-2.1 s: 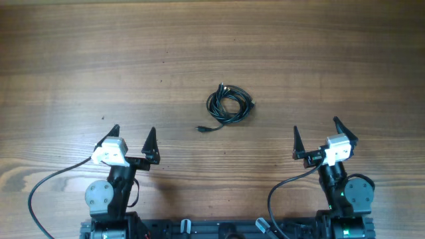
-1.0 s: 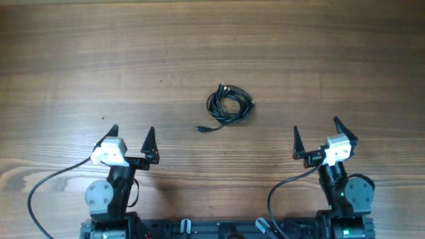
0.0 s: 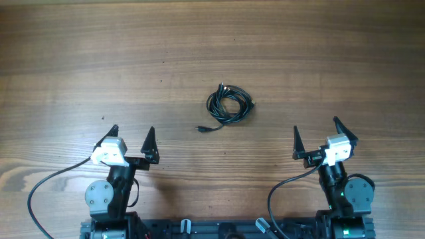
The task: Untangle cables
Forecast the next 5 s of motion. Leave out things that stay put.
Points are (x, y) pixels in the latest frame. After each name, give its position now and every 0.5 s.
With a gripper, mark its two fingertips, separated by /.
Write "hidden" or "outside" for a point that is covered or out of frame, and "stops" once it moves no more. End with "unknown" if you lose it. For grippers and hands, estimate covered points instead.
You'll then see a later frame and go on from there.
tangled black cables: (228, 106) (228, 106) (228, 106) (228, 106) (228, 106) (228, 106) (228, 106) (228, 106) (233, 106) (238, 106) (225, 95)
robot's left gripper: (118, 126)/(151, 128) (118, 126)/(151, 128) (114, 124)/(149, 125) (118, 123)/(151, 127) (118, 103)/(151, 104) (112, 63)/(146, 59) (177, 70)/(207, 66) (200, 96)/(209, 91) (207, 100)/(215, 97) (212, 100)/(216, 99) (220, 100)/(220, 100)
robot's right gripper: (296, 127)/(333, 118) (293, 128)/(329, 117) (289, 129)/(325, 115) (286, 116)/(321, 101) (286, 115)/(321, 100) (282, 85)/(315, 70) (276, 64)/(304, 64) (278, 65)/(306, 71) (278, 65)/(307, 71) (278, 66)/(306, 73) (278, 63)/(305, 69)

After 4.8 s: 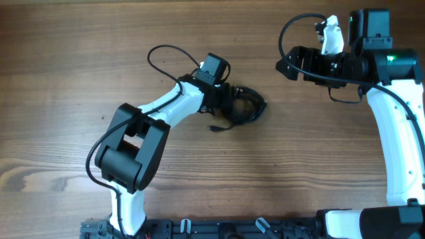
tangled black cables: (242, 106) (201, 78) (219, 88) (217, 78) (212, 97) (204, 101) (193, 95) (193, 86) (194, 75) (208, 79) (212, 84)
robot's left gripper: (223, 101)/(227, 100) (191, 60)/(192, 60) (204, 59)/(204, 59) (207, 47)/(207, 47) (218, 71)/(218, 70) (180, 100)/(203, 87) (181, 67)/(199, 58) (202, 80)/(211, 70) (207, 71)/(207, 70) (215, 52)/(215, 51) (222, 57)/(222, 56)
robot's right gripper: (278, 66)/(306, 73) (257, 55)/(282, 59) (244, 63)/(271, 68) (231, 77)/(252, 83) (276, 60)/(293, 68) (284, 60)/(304, 68) (284, 60)/(305, 68) (286, 62)/(307, 71) (286, 62)/(307, 70) (228, 67)/(249, 67) (216, 70)/(231, 70)

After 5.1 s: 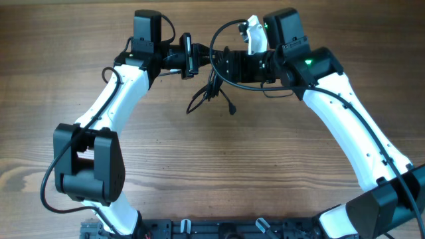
tangled black cables: (212, 85) (214, 84) (215, 87) (215, 95) (220, 100) (226, 103) (220, 95) (211, 83) (205, 74) (185, 98) (183, 98)
robot's left gripper: (222, 58)/(222, 57) (222, 58)/(222, 57) (218, 70)/(218, 69) (207, 79)/(211, 76) (190, 83)/(205, 77) (217, 99)/(232, 98) (226, 98)/(226, 98) (215, 29)/(215, 29) outside (145, 78)/(145, 78) (178, 63)/(178, 63)
robot's right gripper: (217, 68)/(231, 69) (219, 66)/(226, 67) (229, 79)/(230, 79) (239, 70)/(240, 70) (236, 66)/(264, 64) (265, 60)/(294, 65) (265, 61)/(294, 66) (265, 62)/(294, 66) (266, 61)/(295, 65) (269, 65)/(298, 70) (238, 67)/(262, 69)

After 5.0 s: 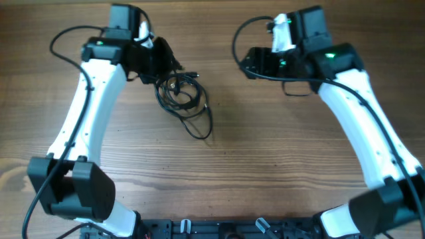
tangled black cables: (183, 98) (191, 80) (200, 80) (186, 80) (185, 80) (200, 87) stops
robot's left gripper: (178, 63)/(178, 63) (172, 20)/(172, 20) (183, 18)/(183, 18) (282, 60)/(282, 60) (232, 92)/(258, 82) (198, 85)/(217, 86) (198, 89)/(204, 89) (201, 85)/(204, 86) (198, 78)/(207, 75) (197, 82)/(206, 79) (203, 85)/(203, 85)
robot's right gripper: (238, 67)/(262, 69) (208, 82)/(222, 84) (270, 61)/(281, 66) (338, 52)/(351, 62) (337, 52)/(352, 63) (333, 52)/(348, 62) stops

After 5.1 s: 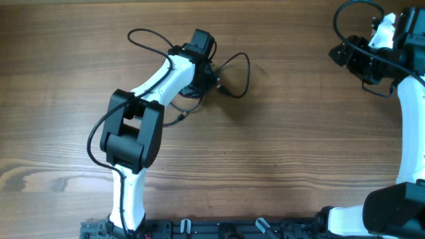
tangled black cables: (201, 88) (207, 91) (204, 96) (203, 94) (203, 94) (191, 86) (180, 78) (175, 72) (191, 75) (194, 87) (170, 110)
robot's left gripper: (203, 87)/(203, 87) (213, 85)/(213, 85) (211, 117)/(211, 117) (172, 104)/(196, 104) (156, 102)/(173, 95) (165, 112)/(175, 109) (168, 112)/(168, 112) (174, 37)/(174, 37) (177, 37)/(177, 37) (167, 57)/(167, 57) (141, 85)/(141, 85)
robot's right gripper: (331, 53)/(348, 65) (323, 53)/(339, 64) (314, 54)/(331, 64) (314, 53)/(331, 63) (314, 52)/(332, 62) (314, 53)/(333, 64) (301, 49)/(321, 57) (268, 39)/(286, 43) (239, 52)/(260, 52) (241, 57)/(264, 61) (225, 71)/(248, 72)

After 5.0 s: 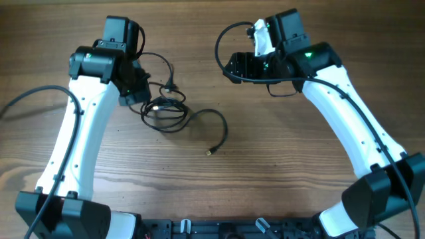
tangled black cables: (170, 110) (199, 96) (227, 81) (226, 79) (224, 79) (213, 67) (216, 68) (221, 80) (213, 94) stops
robot's left gripper: (141, 85)/(141, 85) (238, 7)/(238, 7) (200, 100)/(200, 100) (186, 77)/(186, 77) (195, 63)/(195, 62) (189, 36)/(189, 36) (189, 36)/(189, 36) (149, 82)/(149, 82) (139, 90)/(139, 90) (174, 70)/(186, 60) (211, 106)/(229, 106)
robot's right gripper: (225, 71)/(248, 72) (293, 46)/(314, 54) (269, 48)/(291, 53) (227, 63)/(249, 67) (216, 77)/(233, 78) (203, 91)/(218, 92) (202, 80)/(204, 80) (245, 50)/(245, 50) (263, 75)/(263, 75) (257, 89)/(270, 91) (275, 63)/(304, 72)

